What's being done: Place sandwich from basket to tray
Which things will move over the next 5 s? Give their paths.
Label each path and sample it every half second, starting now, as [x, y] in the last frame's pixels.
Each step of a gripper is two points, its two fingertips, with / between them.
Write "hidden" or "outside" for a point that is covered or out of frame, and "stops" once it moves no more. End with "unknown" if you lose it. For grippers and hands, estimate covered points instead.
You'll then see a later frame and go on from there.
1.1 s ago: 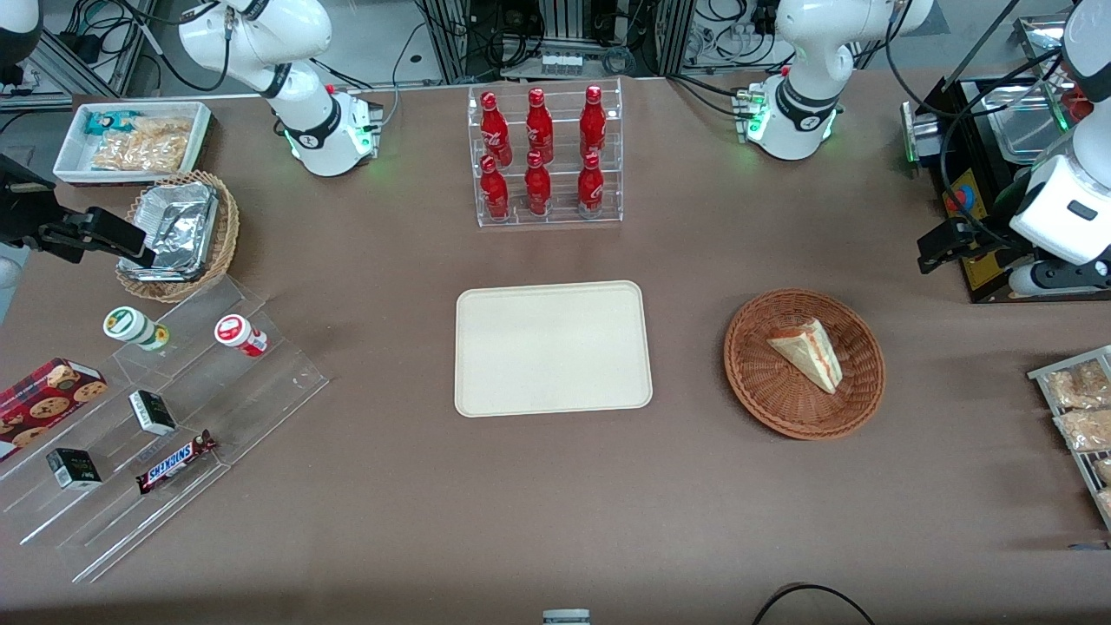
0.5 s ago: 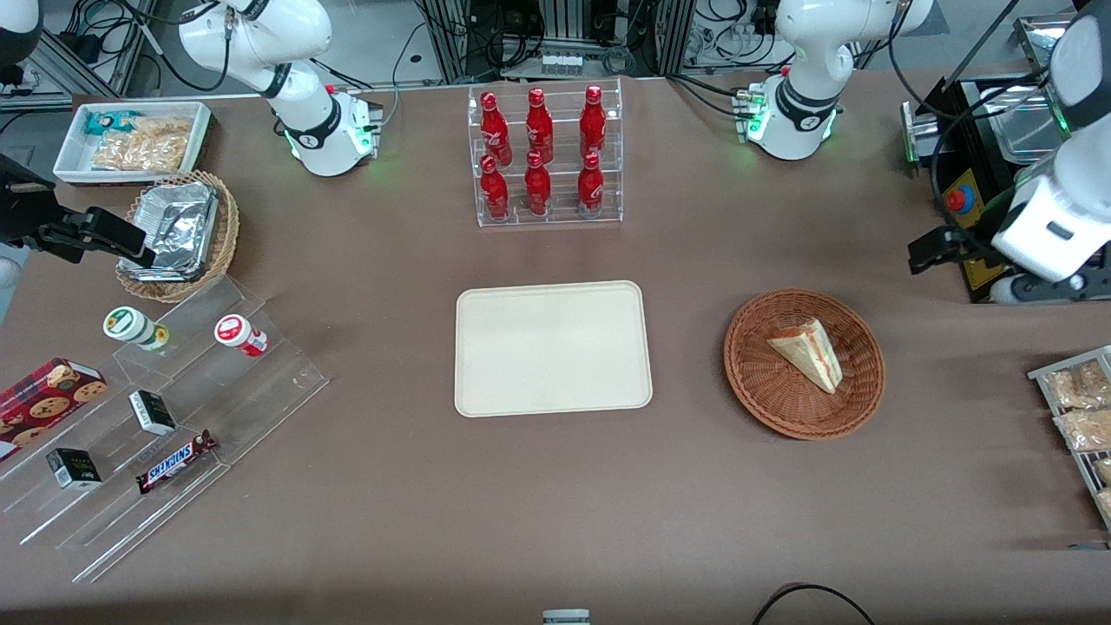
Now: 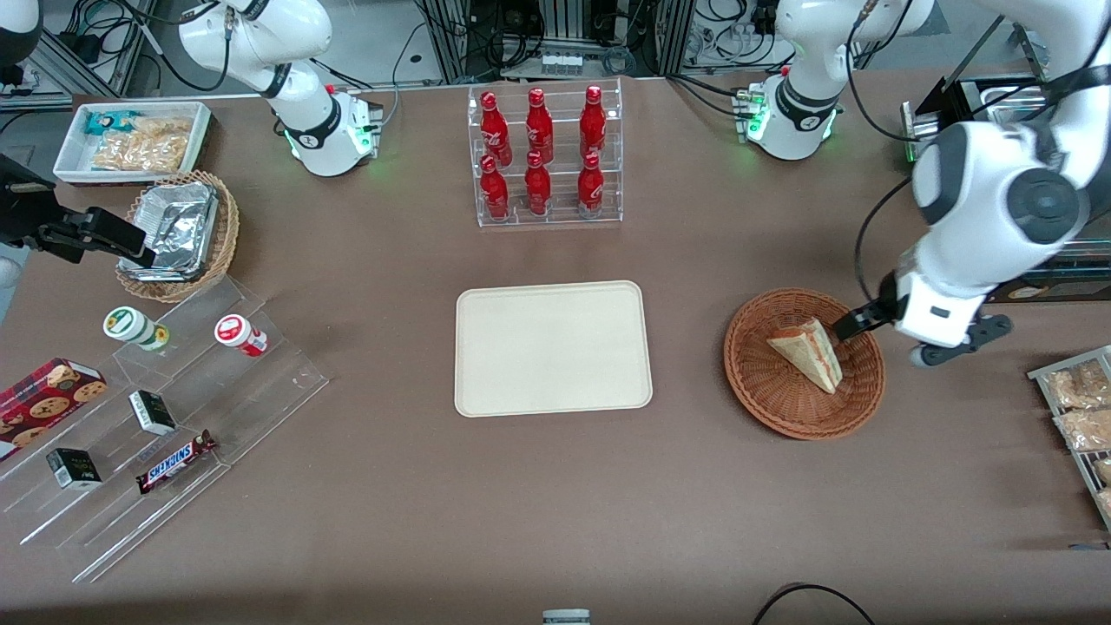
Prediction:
triangular sandwich: [807, 352] [807, 356] [807, 356] [807, 356] [816, 345] [728, 326] [604, 315] [559, 322] [551, 331] stops
gripper: [839, 337]/[887, 314] [813, 343]/[848, 312] [802, 352]/[834, 321] [792, 358]/[820, 331] [815, 342]/[823, 335] [728, 297]/[735, 293] [597, 286]/[604, 285] [553, 298]/[560, 298] [546, 316]/[552, 316] [531, 317]/[563, 317] [593, 290]/[648, 280]

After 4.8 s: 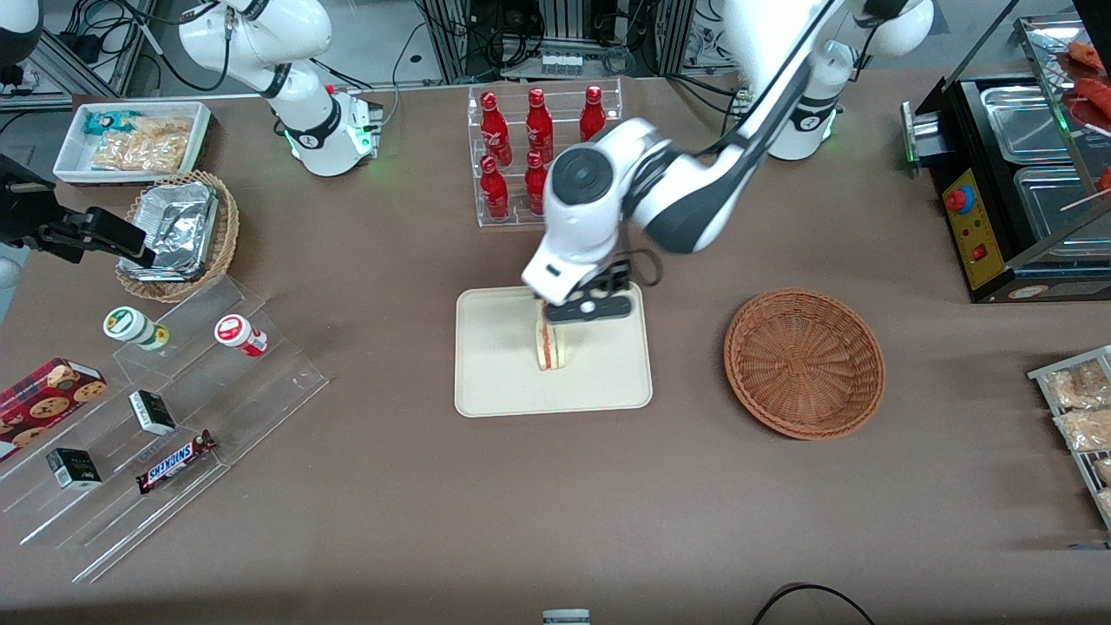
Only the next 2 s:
gripper: [556, 301]/[608, 296] [699, 274]/[759, 252] [832, 247]/[898, 228] [918, 216]/[990, 202] [949, 219]/[1023, 208]

